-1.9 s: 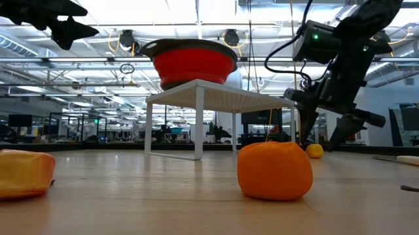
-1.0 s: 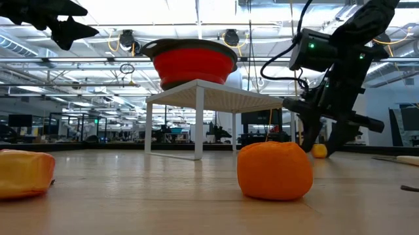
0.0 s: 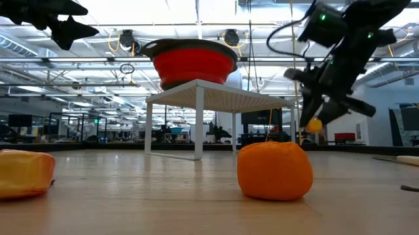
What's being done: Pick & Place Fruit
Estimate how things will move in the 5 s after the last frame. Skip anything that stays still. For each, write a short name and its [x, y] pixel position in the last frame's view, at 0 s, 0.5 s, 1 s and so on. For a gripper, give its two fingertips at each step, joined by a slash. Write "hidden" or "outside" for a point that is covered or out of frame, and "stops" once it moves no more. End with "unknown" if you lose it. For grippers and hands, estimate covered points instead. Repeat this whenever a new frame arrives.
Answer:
small yellow lemon: [314, 125] [297, 67] [284, 37] [280, 22] [278, 3] [276, 0] [270, 0] [261, 4] [246, 2] [224, 3] [208, 22]
robot's left gripper: [98, 33]/[88, 15] [98, 33]/[88, 15] [99, 32]/[87, 14] [96, 32]/[82, 15] [92, 37]/[82, 23] [84, 32]/[74, 18] stops
robot's right gripper: [301, 127]/[309, 131] [284, 67]/[289, 75] [274, 34]/[277, 44] [271, 16]/[272, 26] outside/[271, 4] outside outside outside outside outside [200, 16]/[202, 20]

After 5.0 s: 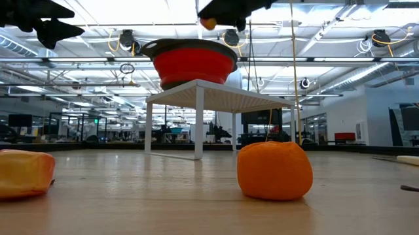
small yellow lemon: [208, 22] [213, 40] [213, 41] hidden hidden hidden hidden hidden hidden hidden hidden
robot's left gripper: [84, 32]/[74, 17] [84, 33]/[74, 17] [84, 33]/[74, 17] [84, 33]/[74, 17] [84, 32]/[74, 17] [84, 32]/[74, 17] [84, 32]/[74, 17] [84, 32]/[73, 16] [86, 18]/outside outside outside
robot's right gripper: [200, 16]/[202, 20] [206, 38]/[207, 41] [205, 36]/[206, 40] [204, 38]/[205, 42] [200, 39]/[201, 43] [200, 41]/[202, 45] [203, 22]/[205, 30] [246, 11]/[246, 11] outside outside outside

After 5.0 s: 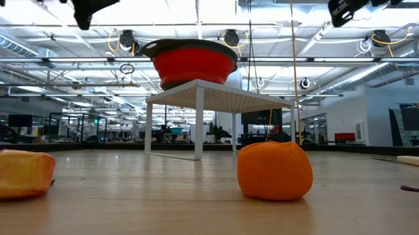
robot's left gripper: outside [144, 1]/outside outside outside outside outside outside outside outside/[42, 57] outside/[91, 88] outside/[86, 145]
robot's right gripper: outside outside [370, 7]/[370, 7] [370, 20]/[370, 20] [370, 19]/[370, 19] [369, 13]/[369, 13] stops

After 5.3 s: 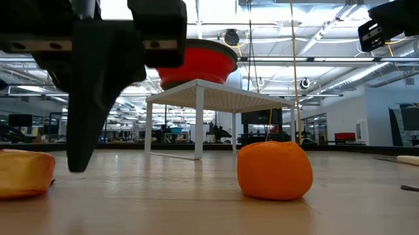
yellow-red plush fruit: [22, 174] [22, 174] [22, 174] [22, 174] [22, 174] [21, 174] [39, 150] [110, 81] hidden hidden hidden
robot's left gripper: outside/[75, 173] outside/[61, 179] outside/[59, 179] outside/[62, 178] outside/[40, 180] outside/[43, 180] [3, 183]/[40, 179] [145, 25]/[159, 9] outside outside outside

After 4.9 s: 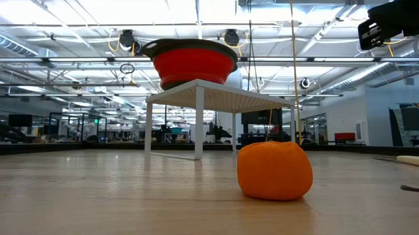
robot's left gripper: outside outside outside outside [213, 29]/[219, 22] [194, 48]/[199, 43] [182, 53]/[187, 49] [171, 63]/[176, 60] [174, 61]/[179, 58] [175, 63]/[179, 60] [172, 65]/[182, 58]
robot's right gripper: [369, 14]/[369, 14] [369, 14]/[369, 14] [369, 14]/[369, 14] [369, 14]/[369, 14] [361, 19]/[361, 19] [358, 21]/[358, 21] stops

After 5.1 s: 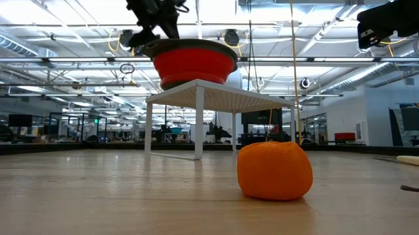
robot's left gripper: [170, 60]/[181, 51] [161, 18]/outside outside outside outside [195, 3]/outside [230, 44]/outside [237, 88]/[281, 45] [239, 115]/[286, 73] [251, 25]/outside outside
robot's right gripper: [358, 18]/[358, 18] [358, 18]/[358, 18] [358, 19]/[358, 19] [358, 19]/[358, 19] [358, 19]/[358, 19] [358, 20]/[358, 20] [359, 23]/[359, 23] [359, 23]/[359, 23] [359, 24]/[359, 24] [359, 13]/[359, 13] outside

